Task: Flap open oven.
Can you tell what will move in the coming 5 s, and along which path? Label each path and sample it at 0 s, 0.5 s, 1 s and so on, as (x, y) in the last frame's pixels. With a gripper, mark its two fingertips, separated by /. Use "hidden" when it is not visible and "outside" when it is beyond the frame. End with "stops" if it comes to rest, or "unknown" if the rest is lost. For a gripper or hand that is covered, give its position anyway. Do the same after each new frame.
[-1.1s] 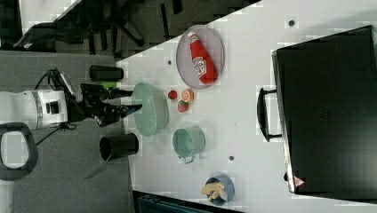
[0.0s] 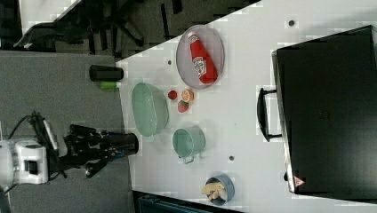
blue oven door with black handle: (278, 114) (278, 114) (278, 114) (278, 114) (278, 114) (278, 114) (276, 114) (274, 114) (270, 113) (266, 112) (266, 112)
black robot gripper: (131, 152)/(123, 136) (153, 142)/(148, 133) (185, 135)/(183, 130) (224, 131)/(226, 128) (251, 129)/(252, 127) (273, 128)/(274, 125) (271, 124)/(272, 121) (269, 120)/(270, 117) (262, 117)/(263, 114) (252, 114)/(252, 112) (254, 116)/(254, 113)

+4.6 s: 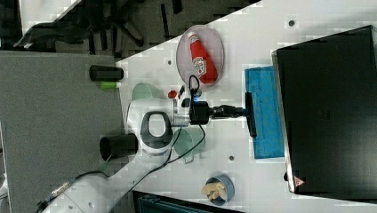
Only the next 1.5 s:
black robot gripper: (250, 114)/(250, 111) (254, 116)/(254, 114) (250, 114)/(250, 112) (240, 108)/(241, 106)

